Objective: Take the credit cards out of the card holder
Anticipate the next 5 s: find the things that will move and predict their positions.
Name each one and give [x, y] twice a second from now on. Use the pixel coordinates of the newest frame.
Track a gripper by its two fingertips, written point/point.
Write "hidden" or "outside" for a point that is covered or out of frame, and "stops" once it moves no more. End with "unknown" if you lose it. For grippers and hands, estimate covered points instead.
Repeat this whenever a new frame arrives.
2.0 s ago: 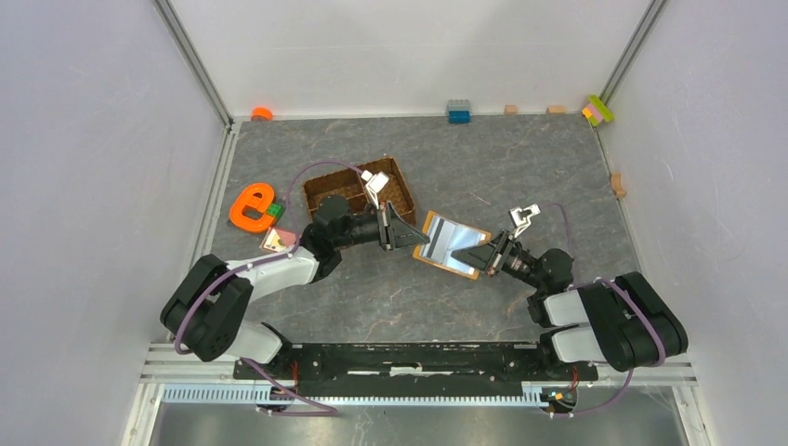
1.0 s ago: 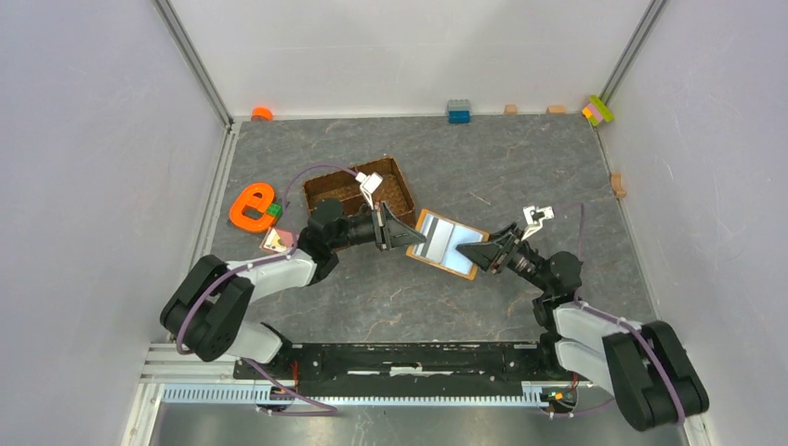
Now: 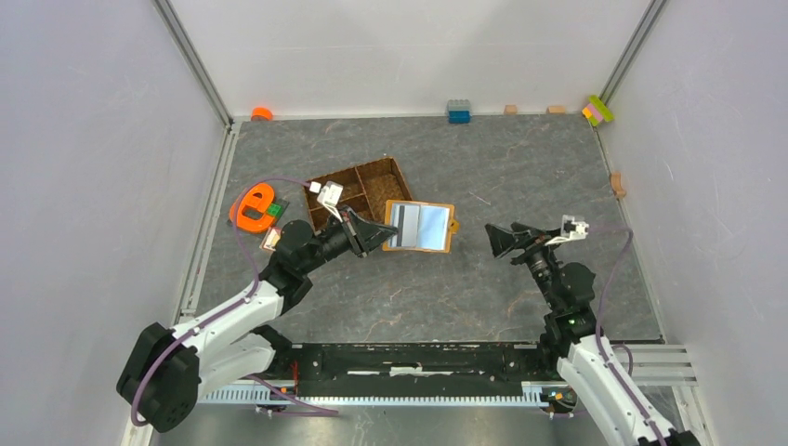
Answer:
orange card holder with cards: [419, 227] [419, 228] [431, 233] [441, 246] [443, 248] [445, 248] [446, 247] stops
robot's left gripper: [395, 227]/[395, 227] [393, 230]/[393, 230] [408, 230]/[408, 230] [420, 242]/[420, 242] [421, 241]/[421, 241] [424, 245]/[424, 245] [425, 243]/[425, 243] [427, 242]/[427, 242] [426, 238]/[426, 238] [430, 237]/[430, 237] [436, 238]/[436, 238]
robot's right gripper: [489, 223]/[512, 222] [490, 226]/[512, 224] [476, 240]/[486, 224] [470, 248]/[476, 231] [447, 255]/[451, 247] [442, 260]/[444, 252] [440, 252]/[445, 247] [442, 251]/[444, 248] [445, 254]/[446, 253] stops

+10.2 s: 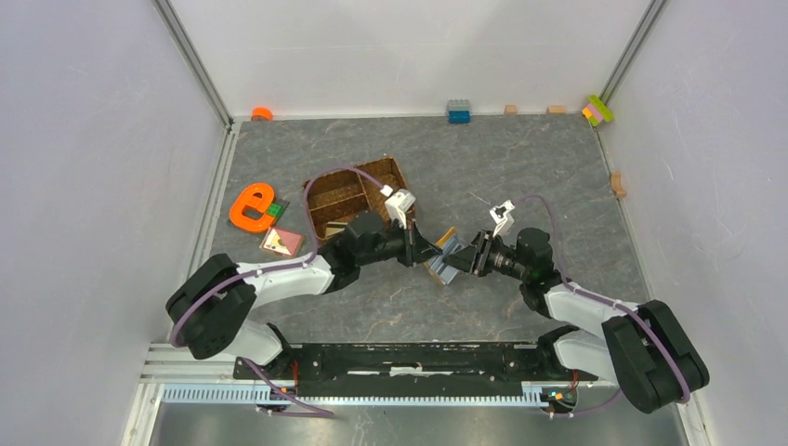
orange card holder with cards: [447, 256] [445, 283] [451, 285] [459, 288] [455, 282] [448, 281] [441, 283] [443, 276] [451, 250] [449, 233] [443, 236]
robot's left gripper: [440, 251]/[441, 251] [426, 272]/[426, 272] [425, 275]/[432, 275] [433, 276]/[433, 276] [429, 273]/[429, 273] [424, 271]/[424, 271] [414, 273]/[414, 273] [418, 267]/[418, 267] [435, 239]/[435, 239] [430, 225]/[430, 225] [425, 228]/[425, 228]
robot's right gripper: [443, 258]/[448, 258] [429, 265]/[436, 265] [429, 263]/[439, 262] [433, 256]/[443, 254] [440, 250]/[453, 246] [441, 249]/[453, 246] [446, 250]/[456, 249] [463, 243]/[478, 243] [465, 237]/[481, 234] [456, 224]/[489, 217] [444, 236]/[471, 225]

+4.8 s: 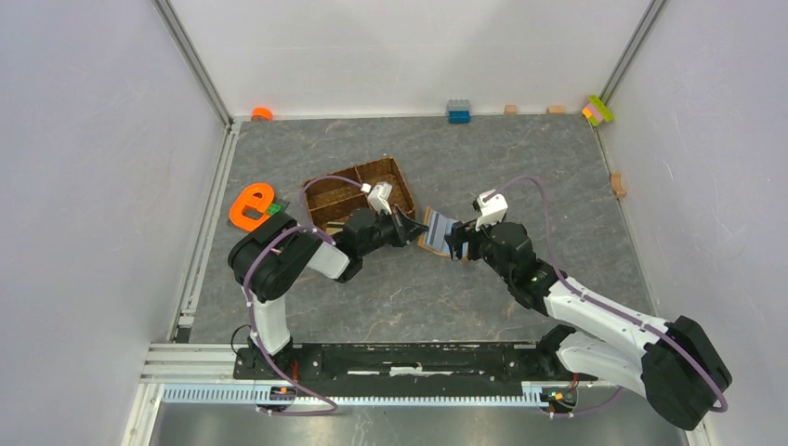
orange card holder with cards: [443, 234] [442, 239] [440, 239] [443, 240] [443, 240] [445, 244] [440, 248] [447, 226] [447, 212] [441, 217] [443, 221]
robot's left gripper: [427, 227]/[427, 227] [421, 232]/[421, 232] [420, 232]/[420, 232] [422, 232]/[424, 232] [427, 227]/[429, 228] [429, 230]/[429, 230] [422, 236]/[422, 236] [432, 230]/[432, 230] [430, 168]/[430, 168] [418, 196]/[418, 196] [423, 209]/[423, 209]
robot's right gripper: [447, 234]/[475, 224] [447, 235]/[460, 229] [445, 251]/[452, 248] [445, 239]/[445, 239] [441, 241]/[441, 241] [448, 240]/[448, 240] [454, 242]/[455, 242] [455, 228]/[459, 227] [458, 191]/[462, 190] [453, 217]/[457, 214] [441, 224]/[446, 221]

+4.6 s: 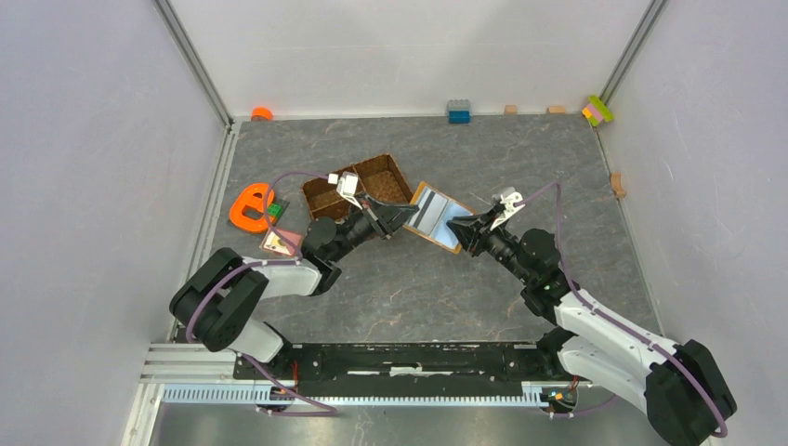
orange card holder with cards: [440, 218] [444, 222] [448, 226] [452, 226] [456, 226] [459, 224] [462, 223] [463, 225] [463, 228] stops
robot's left gripper: [417, 205]/[417, 205] [424, 211]/[424, 211] [429, 214]/[429, 214] [429, 213]/[429, 213] [431, 215]/[431, 215] [439, 211]/[439, 211] [439, 209]/[439, 209] [440, 213]/[440, 213] [440, 217]/[440, 217] [444, 219]/[444, 219] [449, 219]/[449, 219]
robot's right gripper: [449, 221]/[453, 218] [440, 227]/[446, 223] [445, 228]/[453, 222] [449, 228]/[452, 225] [453, 228]/[453, 227] [444, 236]/[445, 235] [451, 236]/[452, 235] [453, 237]/[453, 236] [457, 237]/[458, 235] stops

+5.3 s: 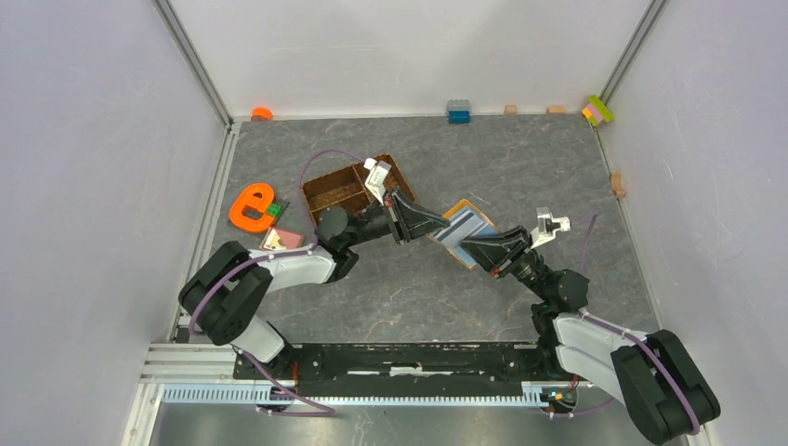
robot's left gripper: [450, 222]/[450, 222] [449, 223]/[449, 223] [444, 223]/[444, 223] [444, 221]/[444, 221] [447, 225]/[447, 226] [447, 229]/[447, 229] [446, 232]/[446, 232] [447, 233]/[448, 234] [446, 237]/[446, 237] [434, 234]/[434, 234] [432, 227]/[432, 227]

